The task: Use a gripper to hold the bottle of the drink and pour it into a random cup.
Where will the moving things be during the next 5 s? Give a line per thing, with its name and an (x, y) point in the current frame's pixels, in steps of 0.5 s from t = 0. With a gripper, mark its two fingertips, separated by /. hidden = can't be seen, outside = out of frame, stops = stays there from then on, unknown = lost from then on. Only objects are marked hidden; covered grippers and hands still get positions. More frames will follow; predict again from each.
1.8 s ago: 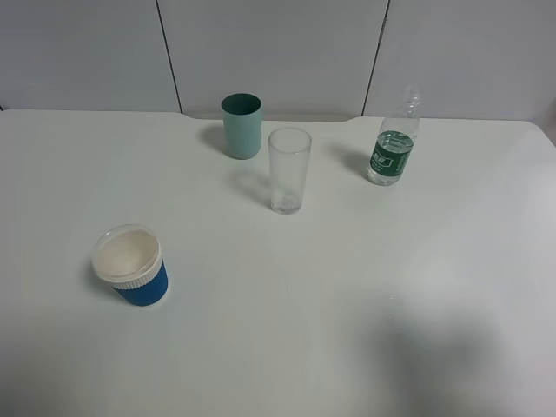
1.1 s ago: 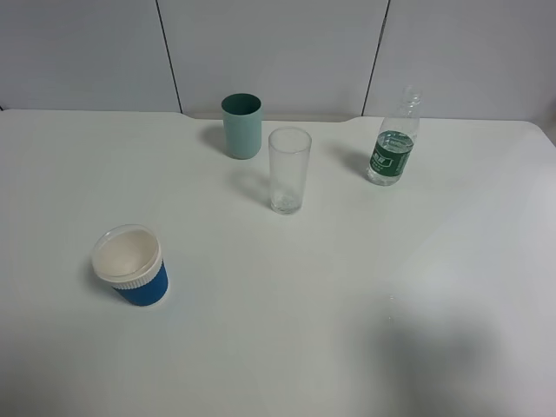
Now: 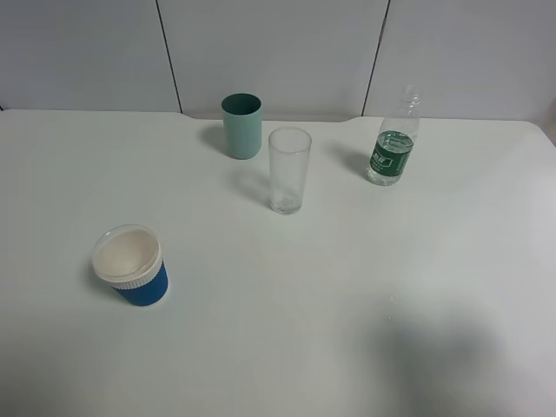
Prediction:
black robot gripper: outside outside outside outside outside (554, 190)/(554, 184) (531, 190)/(534, 183) (486, 192)/(489, 185) (444, 191)/(447, 185) (419, 182)/(422, 177) (410, 169)/(414, 164)

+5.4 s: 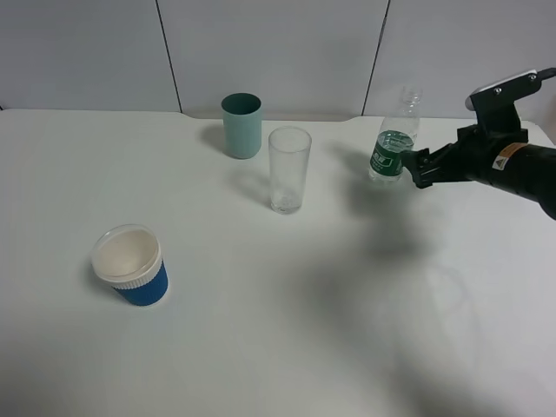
clear plastic bottle with green label: (394, 142) (395, 139) (396, 138) (396, 137) (392, 137) (387, 123) (382, 100) (377, 76) (360, 58) (334, 45) (316, 53)
black robot gripper: (401, 157)/(406, 153) (397, 157)/(405, 150) (373, 155)/(407, 135) (360, 154)/(405, 128) (367, 148)/(399, 129) (365, 133)/(394, 116) (359, 113)/(388, 95) (353, 92)/(382, 73) (333, 78)/(365, 59) (301, 70)/(339, 50) (282, 84)/(322, 60)

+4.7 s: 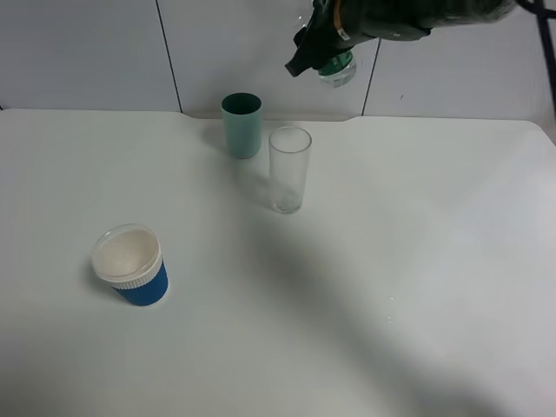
clear plastic bottle with green label: (323, 39) (311, 63) (315, 69) (315, 79) (317, 81) (316, 74) (305, 73) hidden hidden hidden hidden
black robot gripper: (288, 67)/(328, 46) (278, 96)/(318, 70) (283, 105)/(322, 73) (286, 118)/(323, 77) (289, 122)/(324, 76) (287, 115)/(323, 68) (281, 118)/(309, 64) (280, 122)/(295, 60) (288, 124)/(289, 59) (293, 124)/(286, 59) (297, 123)/(284, 59)

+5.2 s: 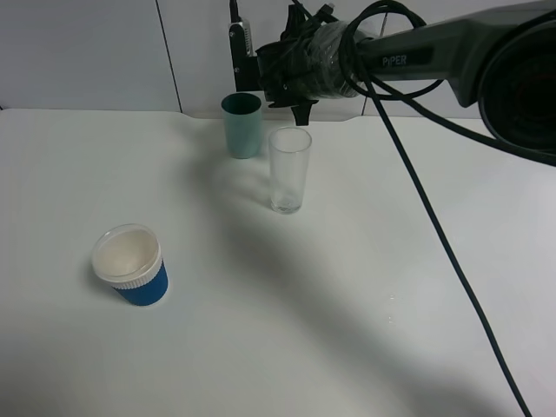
black robot gripper: (299, 123)/(283, 59) (302, 123)/(282, 59) (305, 123)/(281, 59) (306, 123)/(281, 59) (308, 123)/(280, 60) (311, 122)/(279, 60) (314, 122)/(277, 60) (317, 122)/(276, 61) (316, 121)/(274, 61) (315, 120)/(272, 60) (315, 117)/(271, 58)

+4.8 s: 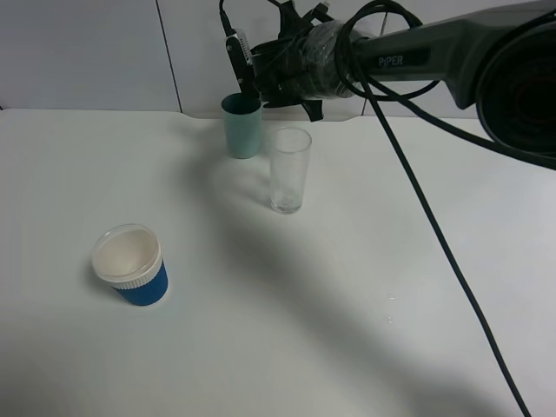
black robot gripper: (314, 120)/(271, 60) (317, 111)/(271, 52) (318, 110)/(271, 52) (318, 110)/(271, 52) (319, 110)/(270, 52) (315, 109)/(266, 53) (315, 108)/(263, 54) (318, 107)/(262, 55) (322, 105)/(261, 57) (324, 103)/(260, 57) (310, 106)/(266, 56)

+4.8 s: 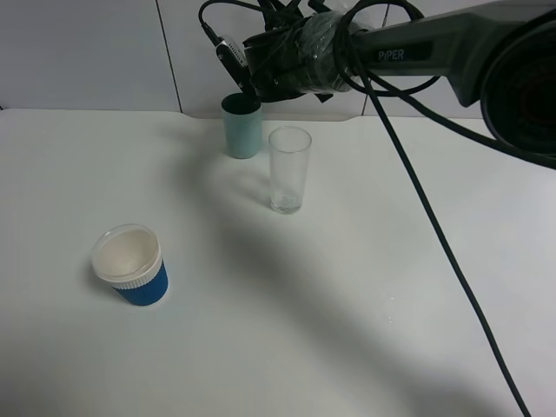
clear plastic bottle with green label: hidden hidden hidden (329, 0) (293, 0) (315, 0) (356, 25) (369, 78) (353, 121) (356, 146) (362, 156)
black robot gripper: (324, 102)/(260, 57) (281, 116)/(278, 54) outside outside outside outside (329, 31)/(369, 19) (342, 90)/(380, 67) (329, 133)/(363, 112) (332, 158)/(365, 137) (339, 167)/(372, 146)

